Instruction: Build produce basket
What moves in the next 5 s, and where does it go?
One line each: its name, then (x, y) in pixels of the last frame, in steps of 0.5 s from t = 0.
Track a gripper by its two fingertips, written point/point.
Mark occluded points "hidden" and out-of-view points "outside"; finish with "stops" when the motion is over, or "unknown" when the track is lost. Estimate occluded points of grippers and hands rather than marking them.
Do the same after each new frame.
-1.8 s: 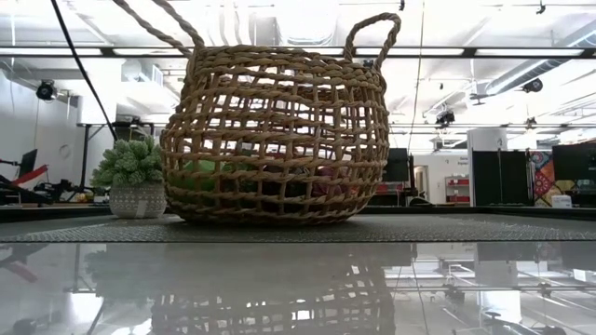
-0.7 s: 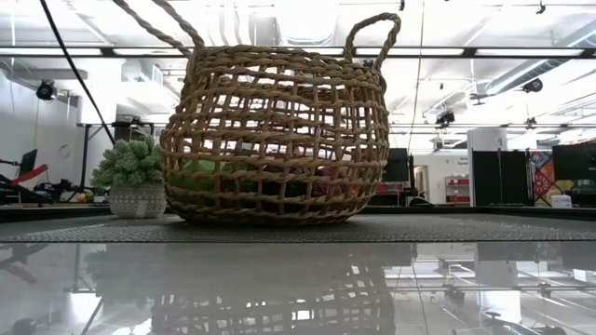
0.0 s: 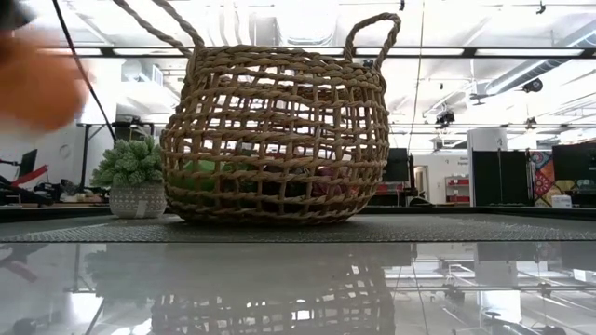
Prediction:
orange fruit: (35, 83) hidden hidden hidden hidden hidden (282, 49) (290, 120) (310, 151) (326, 166) (327, 166)
right gripper: outside outside outside outside outside outside outside (284, 118)/(301, 117) (291, 131)/(308, 130) (293, 71)/(312, 74) outside

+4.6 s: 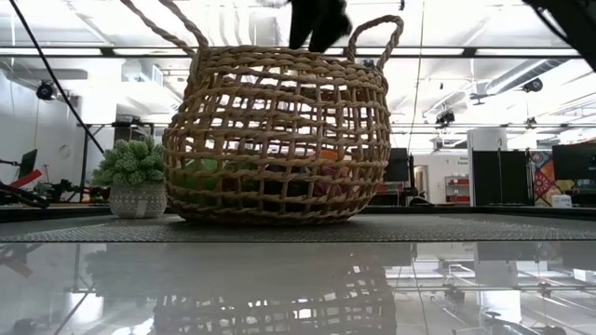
green and red pear: hidden hidden hidden hidden hidden hidden hidden hidden (277, 7) (282, 98) (282, 142)
right gripper: (293, 49)/(316, 54) outside outside outside outside outside outside outside outside (280, 89)/(297, 90) (276, 128)/(291, 131)

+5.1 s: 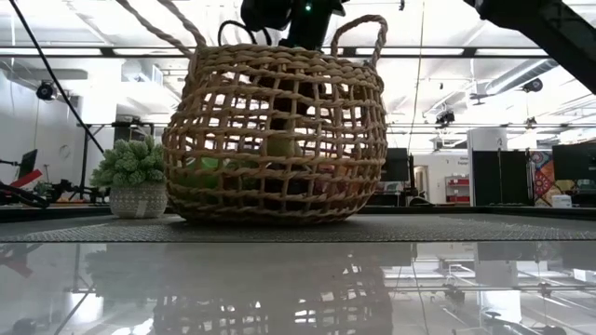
woven wicker basket: (277, 133) (273, 129) (278, 128) (298, 130) stops
orange fruit: (327, 170) (328, 156) (350, 158) (369, 170) stops
green and red pear: (281, 149) (265, 151) (278, 154) (304, 145) stops
right gripper: (276, 132)/(290, 136) (280, 103)/(295, 105) (278, 56)/(293, 60) outside outside outside outside outside outside outside outside

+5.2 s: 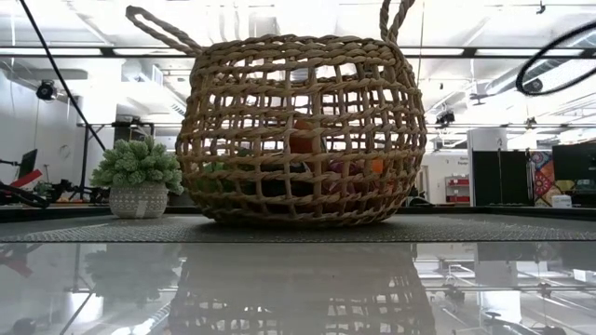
yellow fruit: hidden hidden (429, 0) hidden hidden hidden hidden (289, 23) (283, 117) (309, 150) (314, 158)

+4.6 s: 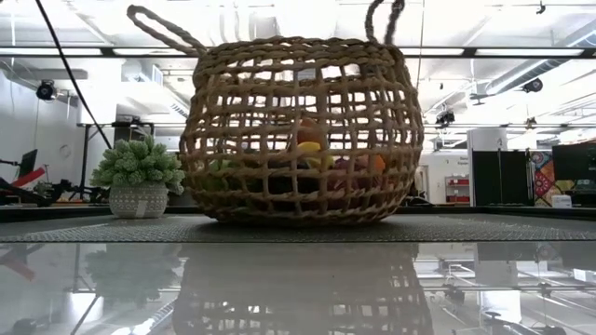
left gripper: outside outside (118, 12)/(116, 18) (124, 29)/(122, 34) (134, 57)/(132, 62) (140, 75)/(139, 80) (142, 79)/(141, 84) (143, 82)/(142, 87) (144, 84)/(143, 89) stops

